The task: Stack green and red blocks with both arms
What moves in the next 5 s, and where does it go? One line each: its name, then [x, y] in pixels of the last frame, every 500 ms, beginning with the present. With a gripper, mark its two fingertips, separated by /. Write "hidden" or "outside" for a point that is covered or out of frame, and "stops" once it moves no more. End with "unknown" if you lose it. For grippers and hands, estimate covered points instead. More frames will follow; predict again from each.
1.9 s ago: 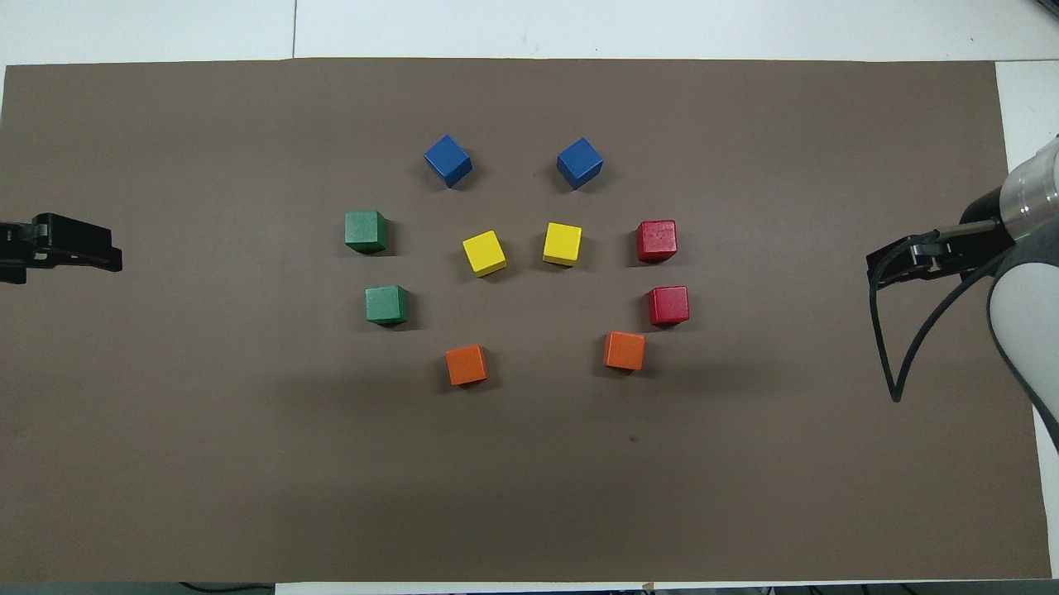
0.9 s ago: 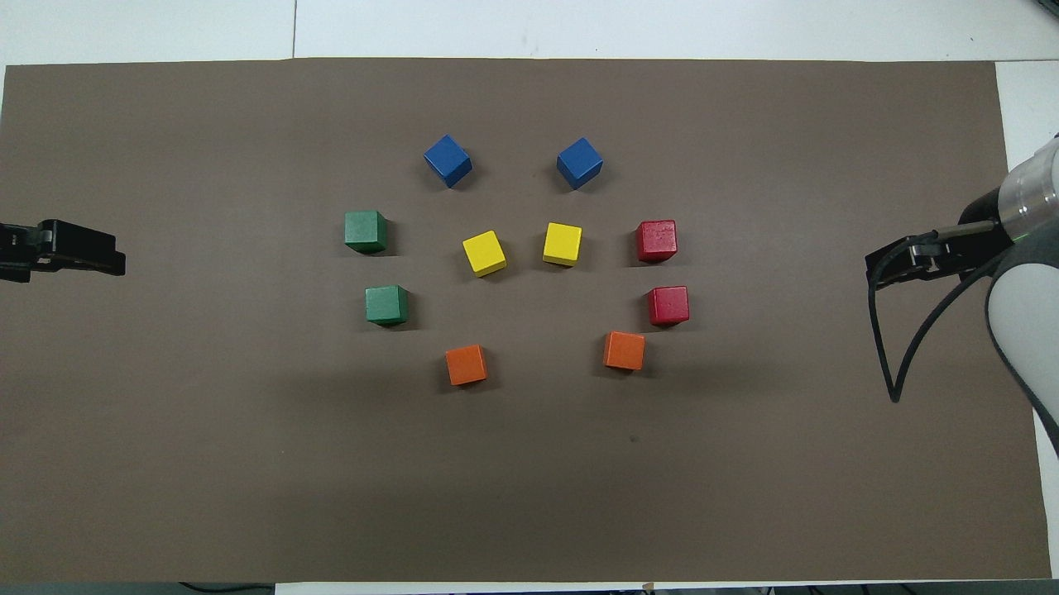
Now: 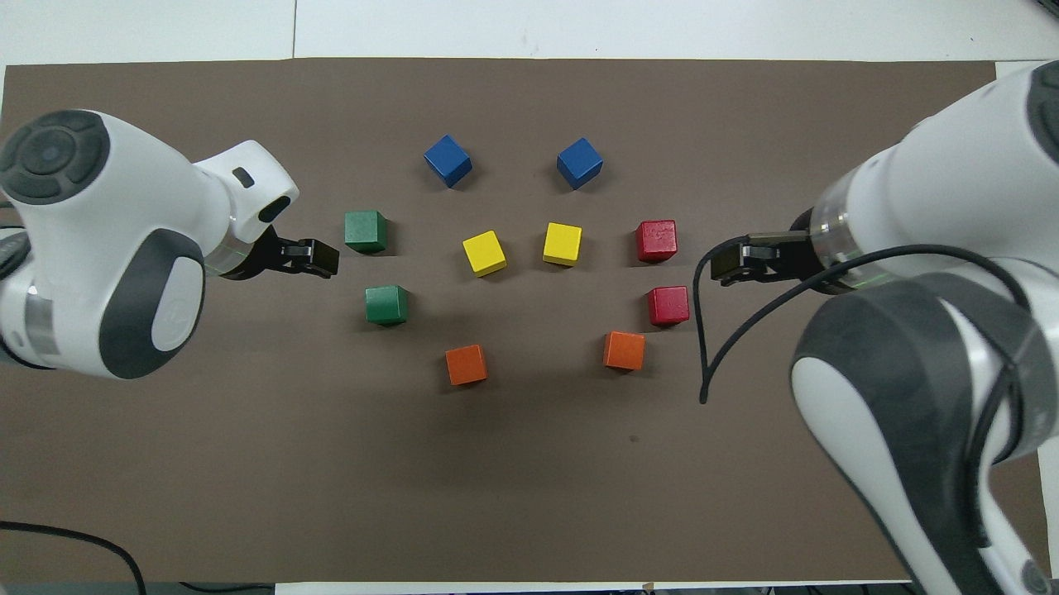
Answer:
green block: [386, 304] [386, 304] [386, 304] [386, 304] [386, 304] [386, 306] [368, 299] [290, 276] [119, 304] [120, 325] [143, 330]
red block: [668, 304] [668, 304] [668, 304] [668, 304] [668, 304] [668, 304] [668, 304] [668, 304] [702, 285] [806, 249] [828, 253]
robot's left gripper: [323, 267]/[254, 264] [371, 282]/[308, 278] [389, 296]/[328, 292] [407, 299]/[349, 296] [412, 300]/[355, 297] [405, 304]/[366, 302] [397, 302]/[364, 301] [246, 269]/[206, 273] [120, 305]/[81, 304] [146, 326]/[110, 324] [162, 327]/[129, 325]
robot's right gripper: [810, 278]/[726, 275] [727, 274]/[654, 266] [720, 286]/[654, 283] [731, 288]/[666, 288] [722, 297]/[661, 298] [712, 297]/[653, 297] [710, 304]/[651, 305] [701, 305]/[649, 306] [713, 289]/[680, 291] [840, 246]/[806, 250] [845, 256]/[812, 260]

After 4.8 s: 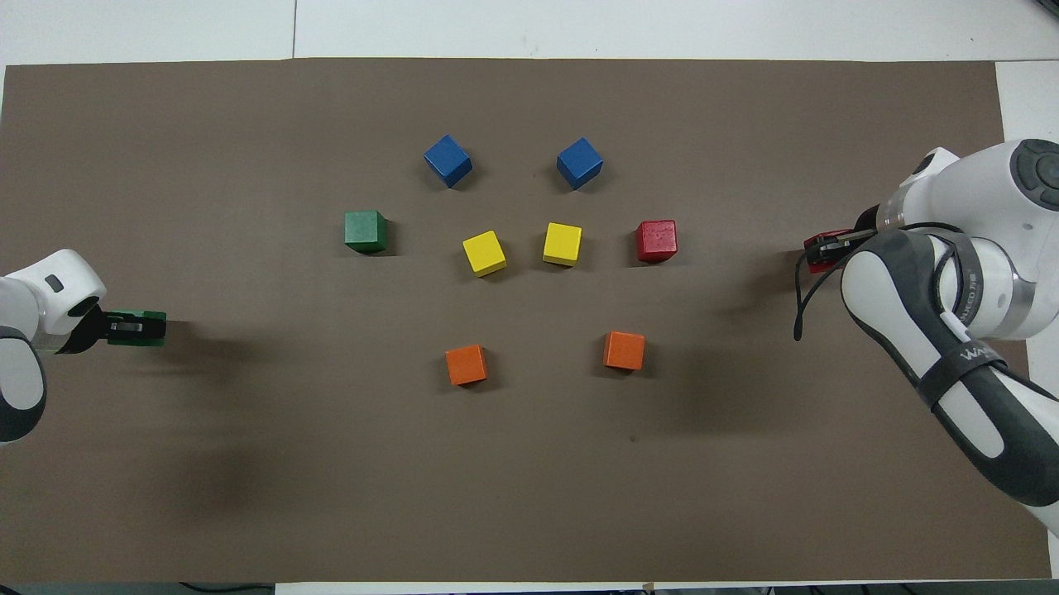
green block: [366, 231] [366, 231] [366, 231] [366, 231] [366, 231] [366, 231] [366, 231] [366, 231] [366, 231] [364, 234] [339, 222]
robot's left gripper: [158, 326]/[124, 325] [170, 330]/[137, 328] [172, 330]/[135, 329] [157, 308]/[98, 305] [201, 223]/[132, 216] [331, 217]/[269, 210] [371, 214]/[313, 206] [382, 223]/[326, 215] [392, 229]/[337, 223] [380, 229]/[346, 224] [370, 225]/[338, 221]
robot's right gripper: [845, 254]/[812, 258] [845, 256]/[812, 261] [843, 258]/[811, 263] [840, 257]/[808, 262] [850, 256]/[802, 263] [874, 238]/[813, 248] [771, 214]/[706, 220] [711, 218]/[650, 216] [699, 215]/[640, 209] [688, 224]/[630, 222] [689, 230]/[637, 233]

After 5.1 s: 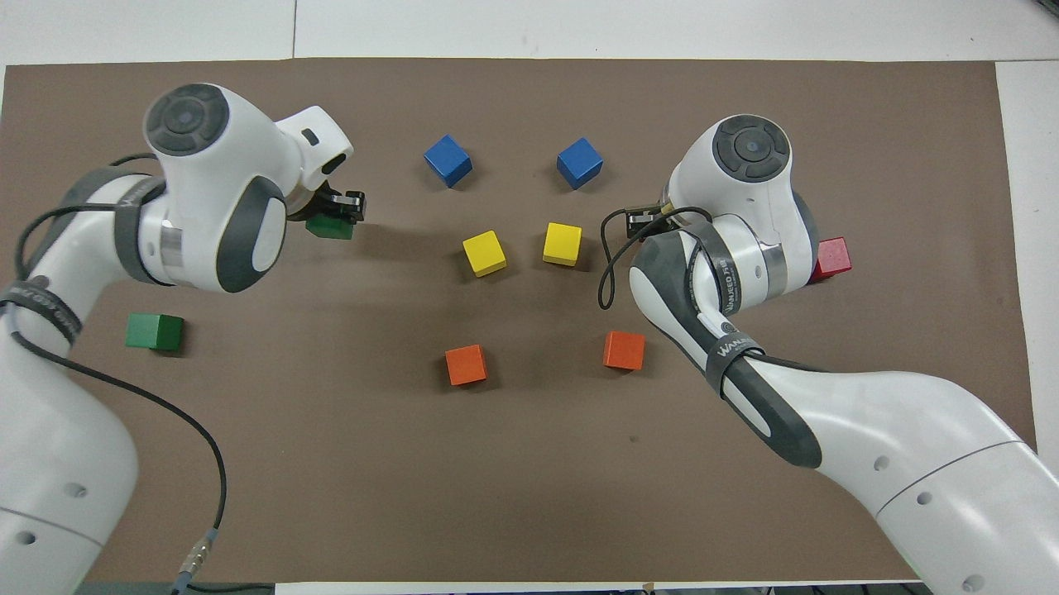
green block: [331, 218] [222, 218] [118, 258] [106, 300] [113, 316] [124, 325] stops
robot's left gripper: [352, 215]/[318, 212] [201, 219]/[159, 218] [112, 270]/[74, 267] [128, 303]/[91, 299] [138, 319]/[102, 316] [147, 323]/[112, 321] [148, 323]/[114, 322] [147, 320]/[112, 315] [155, 323]/[96, 314] [128, 307]/[65, 296] [67, 273]/outside
robot's right gripper: [683, 231]/[642, 233] [731, 217]/[695, 220] [891, 222]/[853, 231] [873, 229]/[837, 235] [863, 234]/[828, 241] [859, 238]/[824, 244] [856, 240]/[822, 247] [856, 240]/[822, 247] [857, 237]/[822, 244] [869, 235]/[814, 246] [873, 236]/[813, 247]

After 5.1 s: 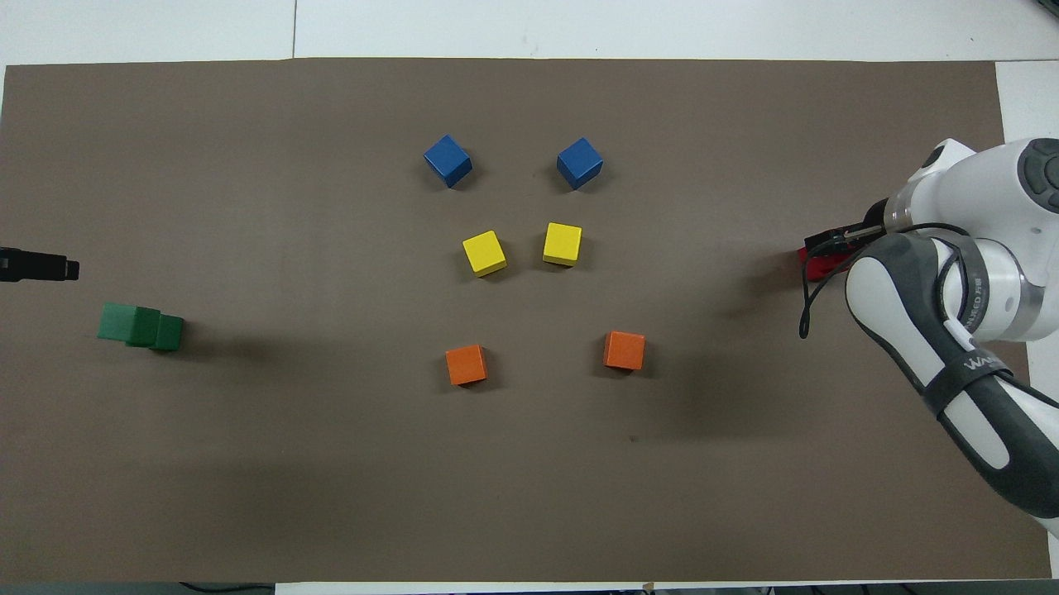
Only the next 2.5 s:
robot's left gripper: [66, 269]/outside [64, 246]/outside [57, 278]/outside [50, 293]/outside [70, 295]/outside [68, 295]/outside
robot's right gripper: [874, 237]/[814, 248] [913, 242]/[845, 255] [962, 295]/[883, 311] [981, 295]/[898, 311] [973, 276]/[892, 290] [975, 276]/[893, 290]

